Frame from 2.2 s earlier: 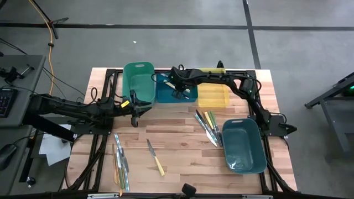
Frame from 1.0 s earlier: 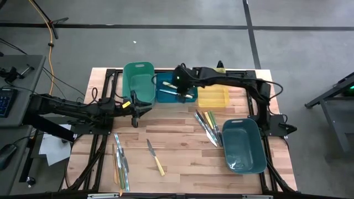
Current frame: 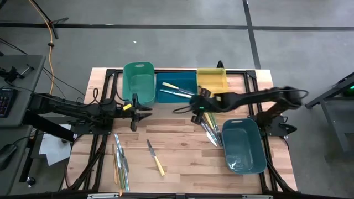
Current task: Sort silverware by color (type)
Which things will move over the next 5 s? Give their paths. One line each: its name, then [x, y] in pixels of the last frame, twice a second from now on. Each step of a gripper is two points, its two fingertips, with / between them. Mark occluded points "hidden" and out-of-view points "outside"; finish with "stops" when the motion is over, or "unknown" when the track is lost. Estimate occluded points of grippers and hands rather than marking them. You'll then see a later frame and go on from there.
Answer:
cream-handled table knife: [155, 158] [155, 158] [155, 158] [155, 158] [155, 158] [155, 158] [155, 158] [155, 158] [155, 158] [153, 157] [149, 151]
robot's left gripper: [152, 110]/[152, 114] [152, 110]/[152, 114] [152, 110]/[152, 113] [152, 112]/[152, 116] [158, 130]/[157, 136] [160, 150]/[155, 157] [161, 156]/[155, 162] [160, 160]/[154, 165] [158, 161]/[155, 164] [158, 160]/[157, 161] [153, 153]/[152, 154]
robot's right gripper: [191, 108]/[192, 105] [184, 111]/[185, 107] stops

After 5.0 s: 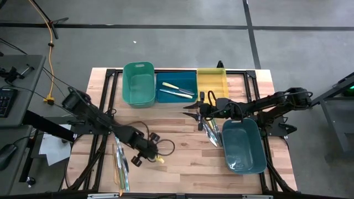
cream-handled table knife: [149, 151] [152, 136] [152, 116] [152, 112] [155, 112] [158, 112] [161, 112] [163, 112] [163, 112] [170, 109] [184, 102]
robot's left gripper: [153, 153]/[152, 154] [157, 135]/[156, 136] [155, 114]/[155, 116] [155, 111]/[155, 113] [155, 111]/[156, 112] [160, 111]/[160, 112] [163, 112]/[163, 113] [164, 110]/[164, 112] [164, 109]/[164, 114] [158, 108]/[159, 114] [150, 105]/[150, 111]
robot's right gripper: [183, 113]/[183, 108] [183, 113]/[183, 109] [183, 112]/[183, 108] [183, 112]/[183, 108] [181, 111]/[181, 106] [164, 112]/[165, 106] [162, 114]/[163, 106] [162, 112]/[162, 109] [162, 112]/[162, 110] [169, 107]/[170, 104] [185, 100]/[186, 98]

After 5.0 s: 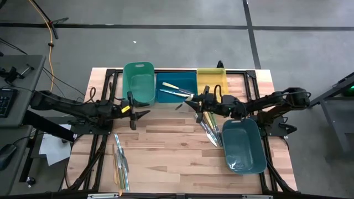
cream-handled table knife: [184, 102] [184, 102] [180, 97] [176, 91] [173, 86] [174, 87] [175, 89] [176, 92] stops
robot's right gripper: [185, 100]/[186, 98] [185, 100]/[185, 98] [183, 94]/[184, 92] [171, 75]/[173, 73] [169, 84]/[170, 82] [169, 85]/[170, 83] [169, 85]/[170, 83] [169, 85]/[170, 82] [169, 85]/[170, 82] [170, 89]/[171, 87] [170, 90]/[171, 87]

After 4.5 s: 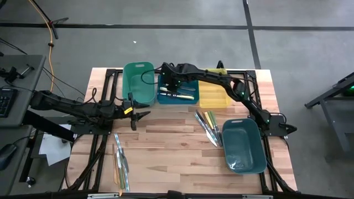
robot's right gripper: [170, 89]/[171, 87] [170, 90]/[171, 87] [178, 98]/[179, 94] [182, 101]/[183, 97] [183, 102]/[184, 98] [183, 102]/[184, 98] [185, 105]/[186, 102] [196, 110]/[198, 108] [206, 114]/[208, 113] [210, 116]/[210, 116] [208, 119]/[208, 119]

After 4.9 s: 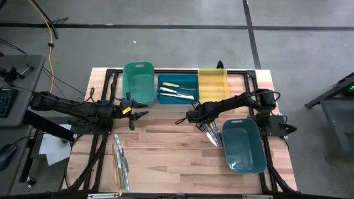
cream-handled table knife: [212, 128] [211, 129] [210, 131] [209, 132] [209, 132] [209, 132] [209, 132] [209, 132] [210, 129] [205, 127] [200, 125]
all-steel table knife: [207, 126] [205, 128] [203, 130] [201, 131] stops
robot's right gripper: [209, 118]/[209, 118] [205, 120]/[205, 120] [203, 121]/[203, 121] [196, 120]/[196, 120] [195, 121]/[197, 117] [196, 121]/[199, 117] [195, 120]/[198, 117] [195, 120]/[197, 117] [195, 120]/[196, 118] [190, 118]/[191, 116] [182, 117]/[183, 115]

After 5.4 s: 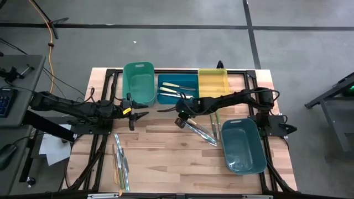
cream-handled table knife: [197, 124] [194, 117] [181, 108] [170, 111] [165, 112] [162, 111] [157, 109] [150, 107] [153, 102] [157, 97] [157, 97]
robot's left gripper: [148, 107]/[149, 112] [148, 107]/[149, 112] [151, 108]/[152, 113] [159, 109]/[159, 114] [163, 108]/[163, 114] [167, 111]/[167, 114] [165, 109]/[166, 111] [150, 104]/[150, 106] [155, 100]/[155, 102] [159, 95]/[159, 97] [159, 95]/[159, 96]
robot's right gripper: [179, 115]/[180, 113] [177, 105]/[178, 103] [167, 101]/[168, 99] [159, 101]/[160, 99] [157, 104]/[157, 102] [156, 105]/[157, 102] [160, 107]/[161, 100] [178, 106]/[181, 100] [187, 104]/[189, 99] [187, 99]/[189, 95] [187, 100]/[189, 95]

